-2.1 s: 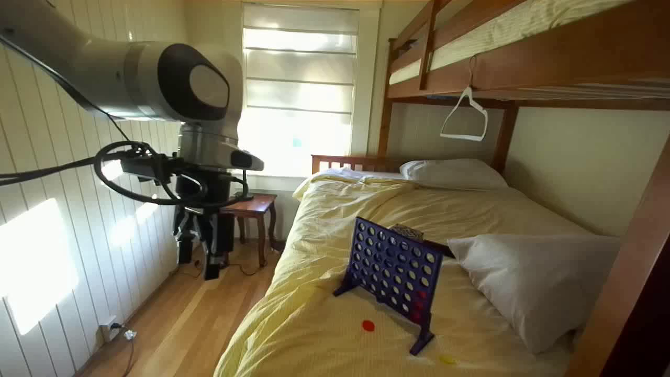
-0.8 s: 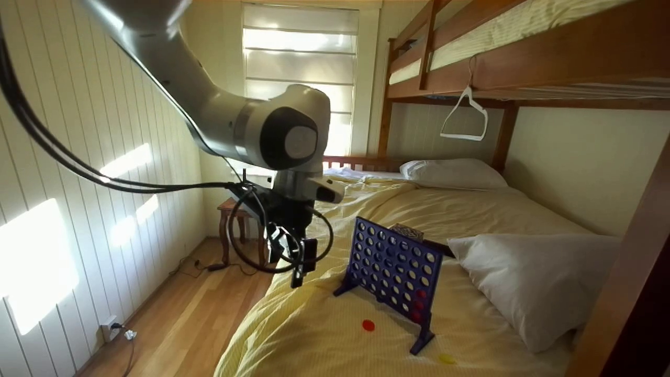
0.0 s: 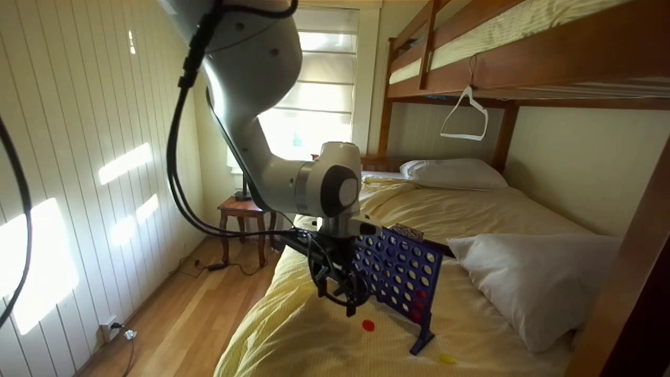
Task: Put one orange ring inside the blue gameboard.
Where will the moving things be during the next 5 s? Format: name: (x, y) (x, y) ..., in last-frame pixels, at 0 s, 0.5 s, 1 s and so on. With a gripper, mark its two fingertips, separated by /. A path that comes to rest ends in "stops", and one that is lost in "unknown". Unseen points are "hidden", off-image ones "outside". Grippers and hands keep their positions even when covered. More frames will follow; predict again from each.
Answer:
gripper: (350, 314)/(324, 297) (354, 318)/(328, 301) (369, 319)/(344, 299) (380, 327)/(355, 306) (383, 327)/(357, 308) (381, 328)/(361, 315) (379, 329)/(366, 321) (378, 328)/(368, 322) (385, 333)/(360, 320) (381, 334)/(361, 325) (379, 335)/(357, 324)

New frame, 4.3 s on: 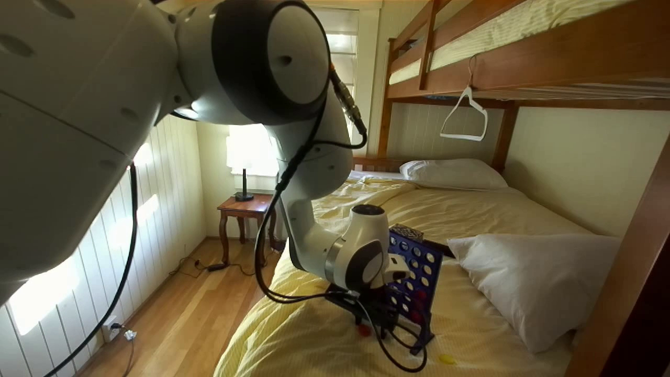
gripper: (383, 335)/(360, 323) (378, 333)/(361, 325) (378, 337)/(353, 325) (375, 335)/(355, 325) (375, 334)/(353, 323) (370, 332)/(357, 325) (371, 332)/(353, 323) (370, 331)/(350, 320) (370, 329)/(350, 318) (362, 328)/(346, 320) (356, 327)/(342, 320)

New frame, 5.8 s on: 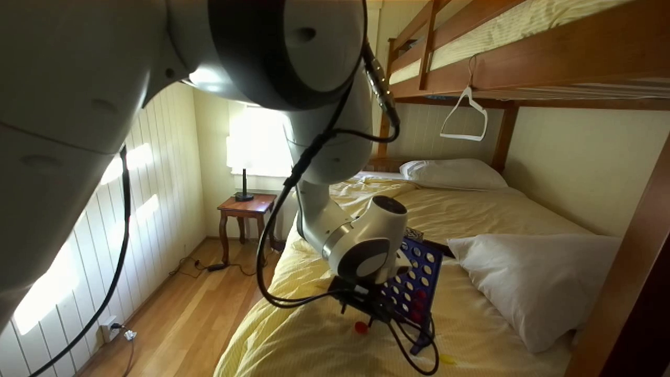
gripper: (369, 324)/(345, 312) (370, 328)/(349, 318) (369, 329)/(349, 320) (369, 328)/(349, 319) (367, 329)/(351, 321) (365, 329)/(354, 324) (365, 329)/(354, 324) (370, 324)/(359, 318) (383, 314)/(372, 307) (405, 290)/(394, 283) (416, 256)/(404, 249)

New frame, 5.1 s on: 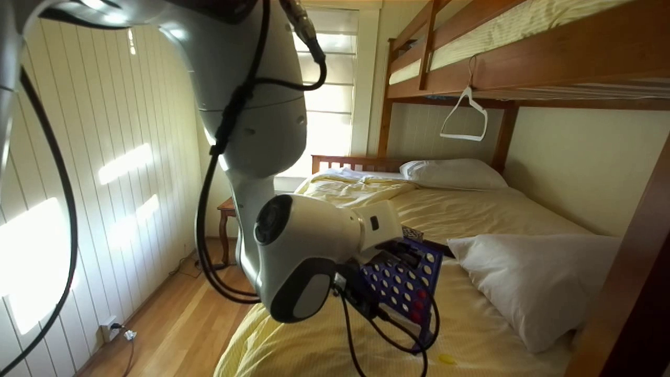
gripper: (418, 254)/(406, 248) (423, 253)/(411, 246) (429, 247)/(417, 240) (440, 236)/(428, 230) (442, 235)/(430, 229) (442, 236)/(430, 230) (442, 237)/(430, 231) (442, 238)/(430, 232) stops

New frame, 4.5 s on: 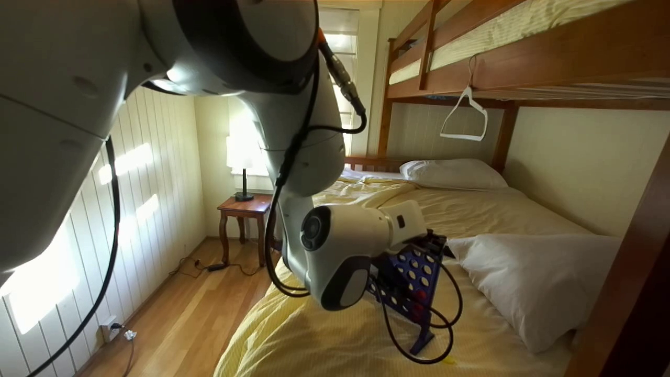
orange-red game disc: (431, 245) (430, 248) (430, 249) (428, 262) (426, 274) (424, 284) (424, 284) (424, 284) (424, 284) hidden hidden
gripper: (440, 239)/(429, 233) (440, 242)/(429, 236) (440, 244)/(429, 238) (440, 244)/(429, 238) (444, 249)/(418, 235) (442, 248)/(411, 232) (441, 249)/(408, 231) (436, 261)/(402, 242) (432, 282)/(398, 262) (424, 313)/(389, 290) (423, 326)/(387, 302)

